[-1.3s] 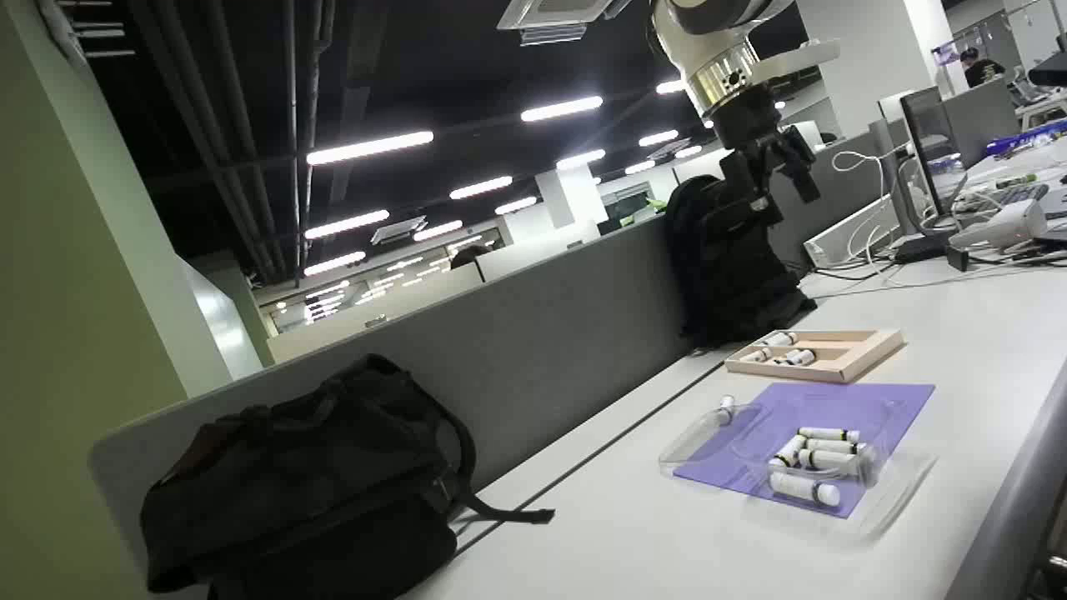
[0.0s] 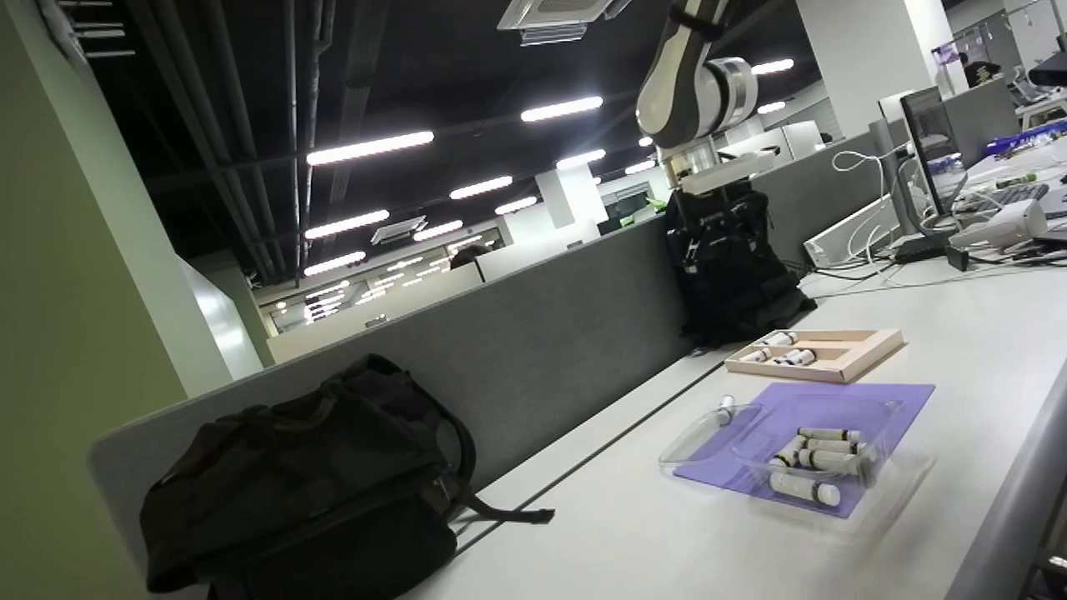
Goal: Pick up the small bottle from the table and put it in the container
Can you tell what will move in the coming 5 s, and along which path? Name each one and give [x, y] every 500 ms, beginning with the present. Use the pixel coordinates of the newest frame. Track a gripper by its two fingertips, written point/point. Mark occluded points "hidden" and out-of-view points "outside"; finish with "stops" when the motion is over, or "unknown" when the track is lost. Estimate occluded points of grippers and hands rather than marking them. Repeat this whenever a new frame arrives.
small white bottle: [725, 410] [725, 410] [725, 410] [725, 410] [725, 410] [725, 410] [723, 411] [708, 400] [692, 365] [723, 367] [784, 371]
gripper: [747, 267]/[704, 285] [717, 321]/[673, 332] [696, 371]/[654, 376] [697, 395]/[657, 398] [707, 396]/[666, 399] [742, 397]/[700, 402] [742, 411]/[715, 415] [722, 403]/[708, 405] [703, 366]/[689, 369] [731, 372]/[716, 381] [810, 378]/[797, 393]

